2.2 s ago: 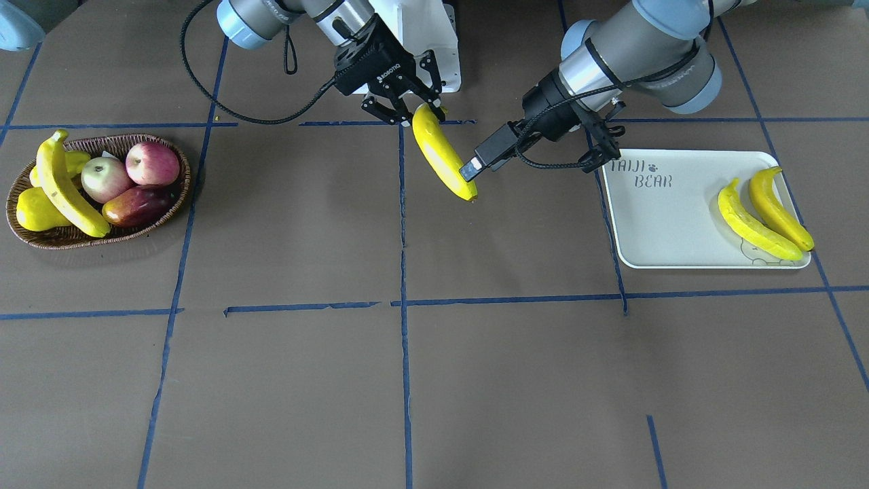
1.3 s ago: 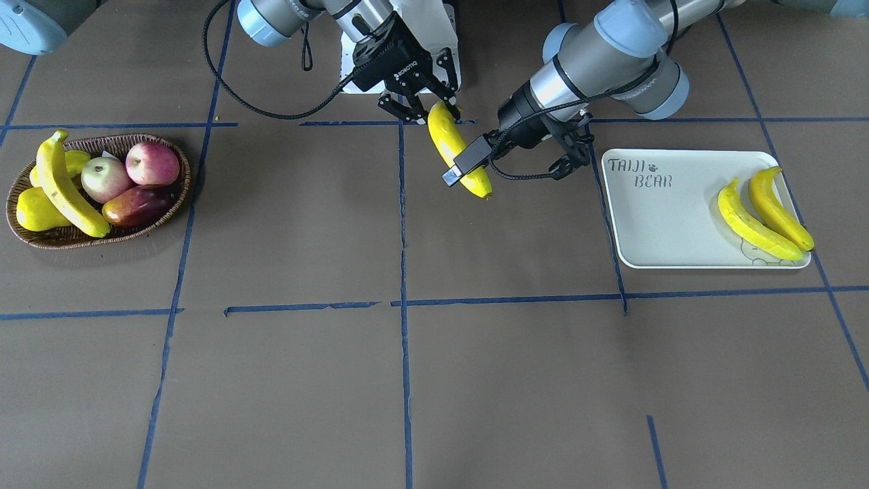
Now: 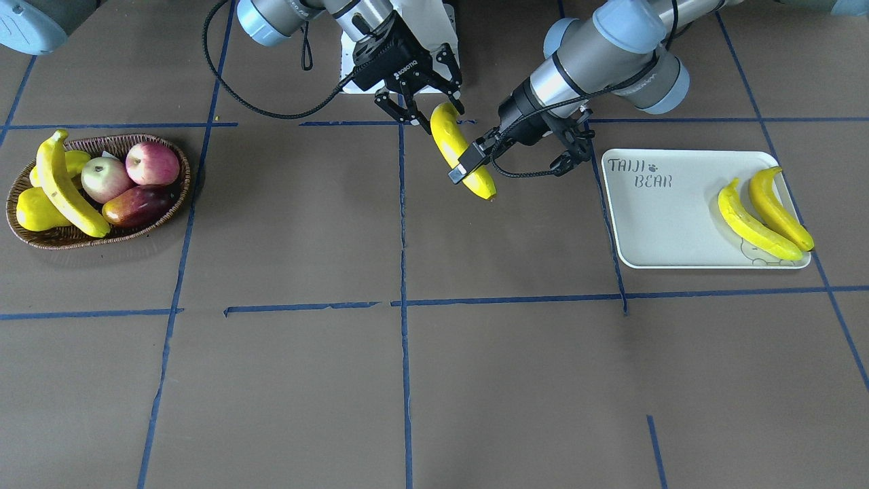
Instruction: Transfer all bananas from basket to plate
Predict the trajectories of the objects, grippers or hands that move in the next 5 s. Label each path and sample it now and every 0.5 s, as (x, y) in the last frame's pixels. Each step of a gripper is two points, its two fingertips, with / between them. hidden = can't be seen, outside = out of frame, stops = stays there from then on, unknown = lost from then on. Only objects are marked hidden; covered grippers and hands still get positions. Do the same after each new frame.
yellow banana: (460, 153) (509, 165) (557, 176) (606, 187) (657, 203) (709, 221) (740, 231) stops
robot's left gripper: (462, 174)/(452, 179) (470, 179)/(460, 184) (528, 201)/(521, 208) (607, 206)/(600, 214) (699, 216)/(694, 225) (751, 230)/(746, 241) (786, 218)/(774, 242) (754, 194)/(736, 215) (695, 172)/(670, 184) (680, 168)/(653, 179) (677, 167)/(649, 178)
robot's right gripper: (463, 115)/(436, 132) (457, 101)/(413, 128) (404, 120)/(356, 139) (318, 147)/(268, 164) (285, 156)/(236, 172) (284, 153)/(235, 170) (280, 150)/(230, 167) (227, 145)/(175, 162) (143, 135)/(89, 151) (88, 152)/(29, 166) (55, 165)/outside

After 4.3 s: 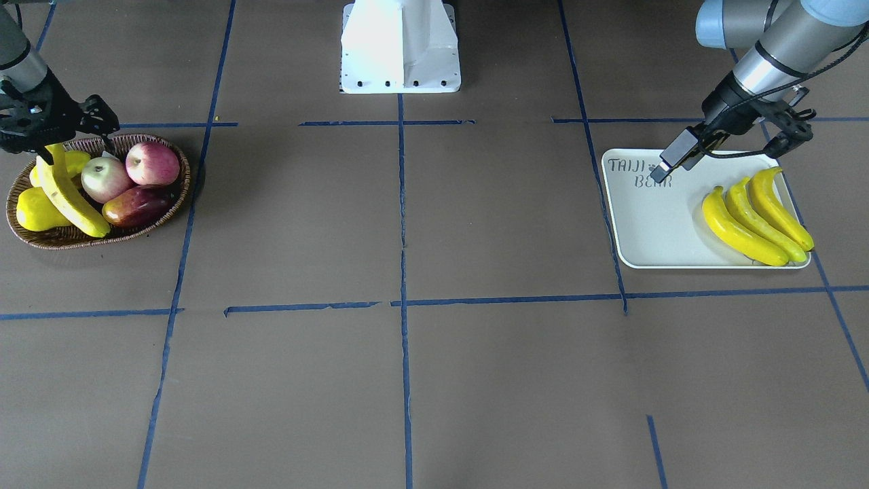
yellow banana: (65, 189) (67, 190) (69, 191) (71, 193) (74, 192) (73, 192) (60, 192) (48, 193) (107, 192) (184, 191) (273, 190)
robot's left gripper: (683, 168)/(655, 180) (677, 167)/(649, 178) (677, 166)/(649, 178) (677, 166)/(649, 177) (677, 166)/(649, 178) (677, 166)/(649, 177) (676, 164)/(648, 175) (675, 164)/(647, 175) (646, 164)/(617, 171) (607, 165)/(576, 171) (560, 161)/(528, 179)
robot's right gripper: (110, 148)/(53, 161) (59, 160)/outside (58, 167)/outside (74, 167)/(22, 179) (75, 168)/(42, 176) (73, 169)/(47, 176) (68, 168)/(44, 175) (44, 168)/(17, 173) (89, 167)/(65, 176) (190, 171)/(168, 185) (299, 171)/(278, 182)

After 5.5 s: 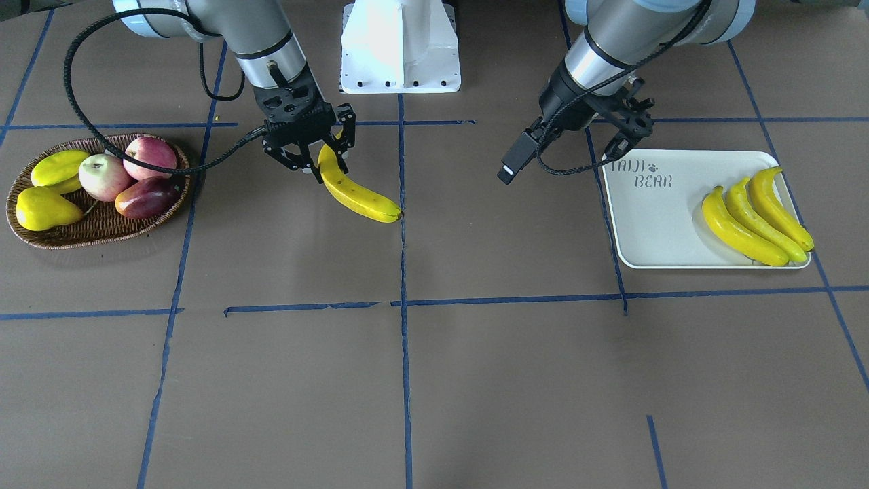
yellow banana: (354, 189) (401, 184) (426, 181) (436, 179) (446, 178) (448, 177) (451, 177) (468, 181) (524, 177) (594, 172) (634, 193)
robot's left gripper: (532, 154)/(503, 179) (497, 159)/(472, 190) (471, 170)/(446, 202) (467, 172)/(443, 205) (468, 176)/(447, 206) (463, 189)/(454, 201) (468, 189)/(459, 201) (481, 193)/(473, 205) (527, 192)/(519, 203) (613, 184)/(603, 194) (674, 196)/(664, 205)
robot's right gripper: (345, 172)/(323, 181) (392, 168)/(370, 177) (426, 167)/(405, 175) (437, 163)/(415, 171) (436, 163)/(414, 171) (436, 162)/(415, 170) (449, 150)/(408, 166) (441, 141)/(389, 162) (364, 144)/(311, 162) (285, 161)/(230, 183) (216, 173)/(160, 200)

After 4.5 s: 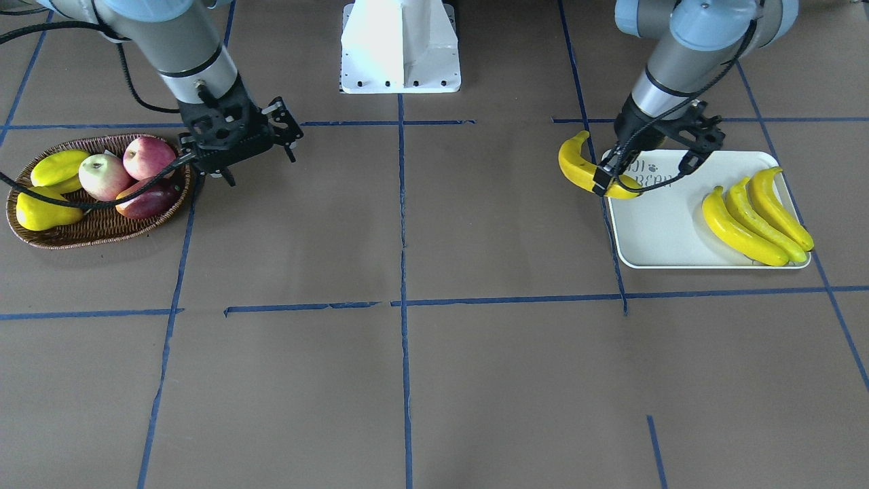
yellow banana: (592, 171) (632, 192) (673, 213) (704, 230) stops
robot's left gripper: (609, 184)/(599, 193) (672, 195)/(663, 205) (705, 220)/(696, 230) (755, 221)/(731, 239) (833, 195)/(796, 206) outside/(854, 168) outside outside outside outside outside
robot's right gripper: (288, 160)/(233, 182) (218, 173)/(163, 200) (197, 170)/(142, 199) (192, 163)/(137, 192) (135, 164)/(76, 193) (18, 161)/outside outside outside outside stops

